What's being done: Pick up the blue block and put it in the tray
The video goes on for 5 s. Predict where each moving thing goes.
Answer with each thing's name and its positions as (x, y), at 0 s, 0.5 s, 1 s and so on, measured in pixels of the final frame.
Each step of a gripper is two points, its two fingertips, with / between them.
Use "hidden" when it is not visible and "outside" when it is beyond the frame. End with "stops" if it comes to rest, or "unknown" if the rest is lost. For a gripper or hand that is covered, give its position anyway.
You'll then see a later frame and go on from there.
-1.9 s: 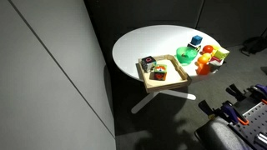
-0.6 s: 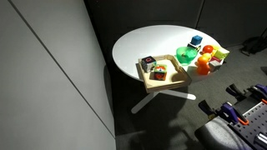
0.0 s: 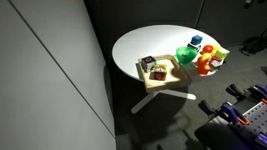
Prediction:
gripper: (261, 4)/(247, 9) (248, 11)/(235, 15) (248, 11)/(234, 15) (247, 15)/(233, 19) (239, 18)/(225, 20) (229, 20)/(216, 22) (217, 25)/(206, 27) (212, 30)/(201, 33) (209, 34)/(198, 37) (205, 36)/(195, 39) (202, 39)/(195, 41)

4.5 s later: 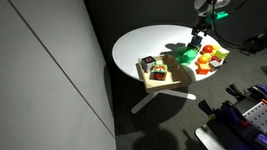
blue block: (196, 40) (197, 38) (198, 36) (196, 35) (192, 34) (187, 40) (187, 41) (186, 42) (179, 44) (172, 49) (165, 55)
gripper: (205, 36)/(195, 39) (202, 39)/(195, 41) (202, 37)/(196, 39) (202, 31)/(195, 33) (197, 32)/(190, 34) (192, 38)/(186, 41) (192, 39)/(186, 42) (191, 40)/(185, 43) (184, 41)/(178, 45) (177, 47)/(171, 51) (169, 54)/(164, 58)

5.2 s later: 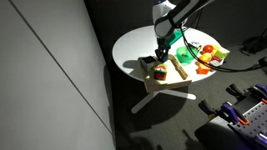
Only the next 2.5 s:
gripper: (167, 55)/(162, 59) (168, 52)/(160, 58) (171, 45)/(161, 50) (177, 40)/(166, 45) (185, 34)/(174, 39) (192, 24)/(179, 30)

